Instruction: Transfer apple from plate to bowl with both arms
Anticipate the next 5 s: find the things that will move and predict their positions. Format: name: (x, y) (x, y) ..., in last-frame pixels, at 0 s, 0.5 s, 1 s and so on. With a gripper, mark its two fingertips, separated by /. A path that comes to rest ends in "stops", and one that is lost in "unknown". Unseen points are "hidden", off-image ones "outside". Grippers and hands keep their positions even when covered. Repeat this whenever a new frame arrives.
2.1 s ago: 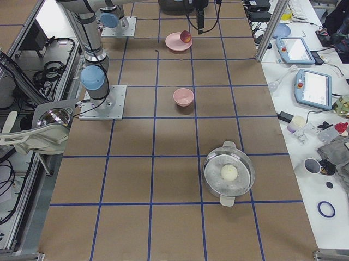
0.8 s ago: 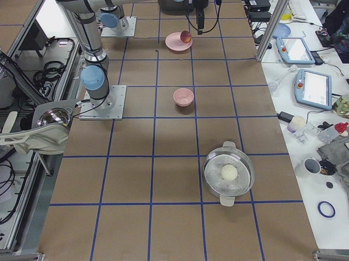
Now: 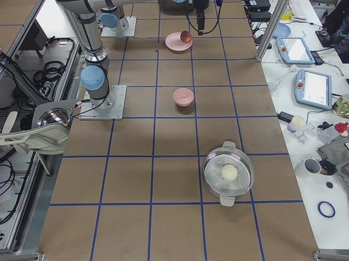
small pink bowl: (183, 97) (183, 97) (183, 97) (183, 97) (183, 97) (183, 97) (183, 97) (183, 97) (184, 97) (184, 96) (186, 87)
robot's left gripper: outside outside outside outside outside outside/(194, 4) (185, 15)/(192, 21) (184, 25)/(192, 31) (184, 29)/(192, 35) (183, 32)/(191, 38) (184, 34)/(190, 39)
robot's right gripper: (199, 25)/(200, 35) (200, 27)/(201, 37) (200, 27)/(201, 37) (200, 27)/(201, 37) (202, 28)/(203, 39) (208, 44)/(209, 57) (202, 57)/(203, 70) (189, 90)/(189, 102) (184, 100)/(185, 109) (185, 105)/(185, 106) (188, 98)/(188, 99)

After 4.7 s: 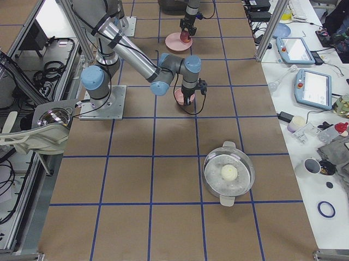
red apple: (186, 36) (188, 32) hidden hidden hidden (188, 39) (187, 47) (186, 58) (185, 64) (184, 65) (184, 67)
small pink bowl: (184, 96) (188, 81) (187, 71) (183, 67) stops
robot's left gripper: (183, 34)/(190, 39) (186, 33)/(191, 37) (189, 28)/(193, 33) (189, 29)/(191, 34) (189, 31)/(190, 36) (189, 34)/(190, 39) (187, 44)/(189, 49) (187, 55)/(190, 60) (183, 61)/(186, 66) (184, 56)/(188, 63) (189, 41)/(192, 47)
robot's right gripper: (185, 104)/(185, 105) (189, 90)/(189, 91) (185, 74)/(185, 75) (182, 73)/(182, 73) (188, 67)/(187, 74) (194, 43)/(193, 53) (194, 28)/(193, 38) stops

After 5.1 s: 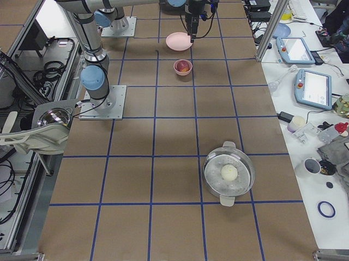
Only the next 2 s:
robot's left gripper: (190, 35)/(193, 42) (190, 2)/(191, 9) outside outside outside

